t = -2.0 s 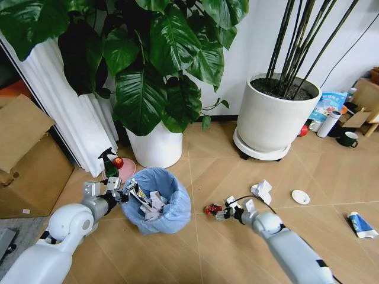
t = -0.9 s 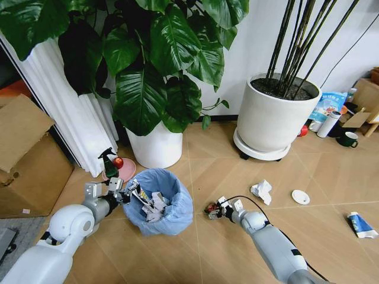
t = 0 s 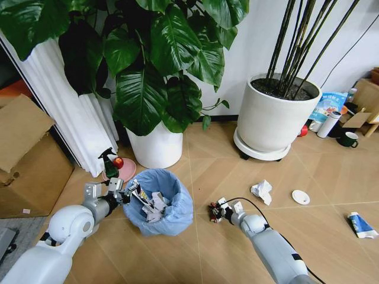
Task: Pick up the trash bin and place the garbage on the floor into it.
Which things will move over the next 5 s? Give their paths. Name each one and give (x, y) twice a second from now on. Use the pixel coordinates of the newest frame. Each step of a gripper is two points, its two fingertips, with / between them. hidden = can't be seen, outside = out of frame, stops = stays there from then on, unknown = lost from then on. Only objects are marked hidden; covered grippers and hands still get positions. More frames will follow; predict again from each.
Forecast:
red snack wrapper: (214, 212) (219, 202) (221, 170) (198, 173) (174, 175) (160, 181) (162, 193) (163, 201) (163, 203) stops
crumpled white paper: (262, 192) (262, 192) (262, 192) (262, 192) (262, 192) (262, 192) (262, 192) (262, 192) hidden (240, 193) (226, 193)
white plastic cup lid: (300, 197) (300, 197) (300, 197) (300, 197) (300, 197) (300, 197) (300, 197) (299, 197) (293, 197) (283, 198) hidden
flattened blue and white paper cup: (362, 225) (362, 225) (362, 225) (362, 225) (362, 225) (362, 225) (362, 225) (360, 225) (353, 226) (338, 227) (323, 227)
robot's right gripper: (211, 205)/(209, 206) (215, 197)/(213, 198) (217, 157)/(215, 158) (197, 137)/(195, 138) (155, 143)/(153, 145) (154, 165)/(148, 172) (165, 152)/(150, 166) (217, 151)/(200, 159) (223, 154)/(206, 162) (221, 157)/(204, 165) (225, 159)/(207, 167)

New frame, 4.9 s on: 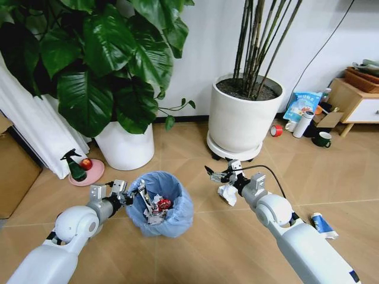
crumpled white paper: (228, 193) (218, 193) (209, 193) (201, 195) (202, 204) (203, 210) (203, 214) (203, 215) (204, 217) (207, 210) (211, 201)
white plastic cup lid: hidden hidden hidden (239, 201) (241, 209) (243, 216) (244, 219) (244, 220) (244, 222) hidden hidden
flattened blue and white paper cup: (323, 227) hidden hidden hidden (296, 240) hidden hidden hidden (305, 259) stops
robot's left gripper: (137, 191)/(138, 191) (138, 191)/(138, 191) (139, 191)/(139, 191) (139, 191)/(139, 191) (139, 191)/(140, 191) (139, 192)/(139, 192) (138, 191)/(138, 191) (131, 187)/(131, 187) stops
robot's right gripper: (224, 159)/(207, 167) (227, 162)/(210, 169) (229, 164)/(211, 172) (229, 165)/(212, 173) (227, 168)/(210, 176) (227, 169)/(211, 178) (225, 179)/(209, 188) (224, 207)/(210, 217) (203, 209)/(190, 217) (204, 209)/(193, 216) (203, 211)/(199, 212)

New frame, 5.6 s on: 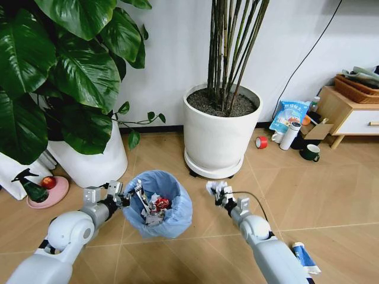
trash bin with blue liner: (158, 204) (159, 200) (162, 196) (164, 195) (164, 194) (164, 193) (163, 193) (162, 194) stops
red snack wrapper: (162, 204) (164, 200) (167, 197) (169, 195) hidden hidden hidden hidden hidden hidden hidden
crumpled white paper: (216, 190) (200, 154) (173, 152) (162, 164) (164, 174) (165, 185) (166, 192) stops
robot's left gripper: (134, 191)/(134, 191) (135, 190)/(135, 190) (141, 182)/(141, 182) (142, 181)/(142, 181) (143, 180)/(143, 180) (143, 180)/(143, 180) (140, 181)/(140, 181) stops
robot's right gripper: (212, 188)/(212, 188) (203, 150)/(203, 150) (165, 150)/(165, 150) (159, 168)/(153, 174) (164, 166)/(150, 180) (165, 164)/(149, 180) (197, 154)/(180, 164) (246, 180)/(230, 186) (268, 206)/(252, 210) (265, 214)/(249, 217) (258, 217)/(243, 220)

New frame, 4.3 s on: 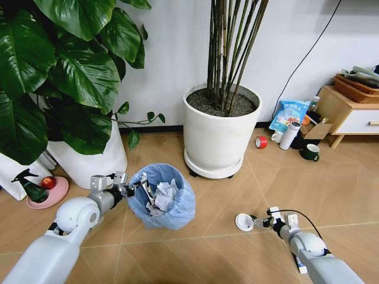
trash bin with blue liner: (162, 196) (162, 196) (162, 196) (162, 196) (162, 196) (162, 198) (163, 198) (166, 198) (169, 197) stops
crumpled white paper: (166, 195) (166, 195) (167, 195) (167, 195) (167, 195) (167, 197) (167, 197) (170, 196) stops
white plastic cup lid: (245, 222) (245, 222) (245, 222) (243, 220) (241, 219) (244, 209) (240, 178) (210, 161) (173, 163) (166, 180) (163, 197)
robot's left gripper: (139, 183)/(139, 183) (139, 183)/(139, 183) (140, 183)/(140, 183) (140, 183)/(140, 183) (140, 183)/(140, 183) (140, 184)/(140, 184) (140, 185)/(140, 185) (144, 183)/(144, 183) (148, 182)/(148, 182) stops
robot's right gripper: (268, 212)/(251, 215) (260, 217)/(245, 220) (258, 217)/(242, 220) (253, 217)/(244, 218) (246, 218)/(245, 218) (247, 211)/(247, 211) (250, 171)/(250, 171) (218, 147)/(218, 147) (174, 157)/(174, 157) (172, 168)/(168, 173) (180, 159)/(167, 172)

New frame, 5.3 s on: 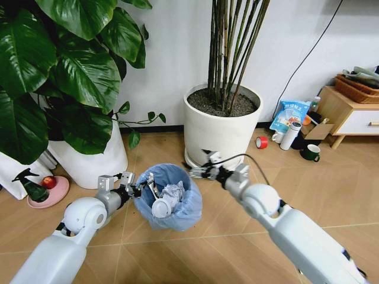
trash bin with blue liner: (168, 197) (165, 200) (164, 204) (165, 204) (167, 206) (167, 206) (167, 207) (168, 207) (168, 206) stops
crumpled white paper: (173, 195) (170, 198) (169, 201) (170, 201) stops
white plastic cup lid: (161, 209) (158, 212) (158, 215) (158, 215) (160, 218) (160, 218) (160, 218) (161, 218) (161, 217) stops
flattened blue and white paper cup: (305, 259) (305, 259) (305, 259) (305, 259) (305, 259) (302, 259) (295, 251) (280, 218) (248, 177) (215, 174) (183, 172)
robot's left gripper: (146, 183)/(146, 183) (142, 186)/(142, 186) (141, 189)/(141, 189) (143, 189)/(143, 189) (145, 191)/(145, 191) stops
robot's right gripper: (202, 151)/(185, 162) (256, 178)/(240, 186) (290, 216)/(273, 222) (319, 245)/(298, 250) (319, 256)/(299, 259) (305, 257)/(296, 258) (297, 257)/(297, 257) (287, 217)/(286, 217) (249, 171)/(249, 171) (196, 157)/(196, 157) (171, 166)/(171, 166)

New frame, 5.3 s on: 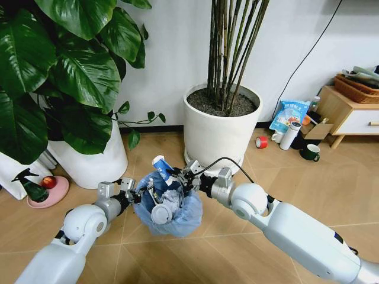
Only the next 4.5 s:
flattened blue and white paper cup: (165, 170) (167, 191) (169, 211) (170, 212) (171, 214) (172, 215) stops
robot's right gripper: (168, 170)/(168, 170) (172, 167)/(164, 176) (203, 152)/(185, 163) (238, 159)/(218, 166) (249, 171)/(228, 177) (251, 172)/(231, 177) (249, 174)/(228, 180) (247, 176)/(227, 182) stops

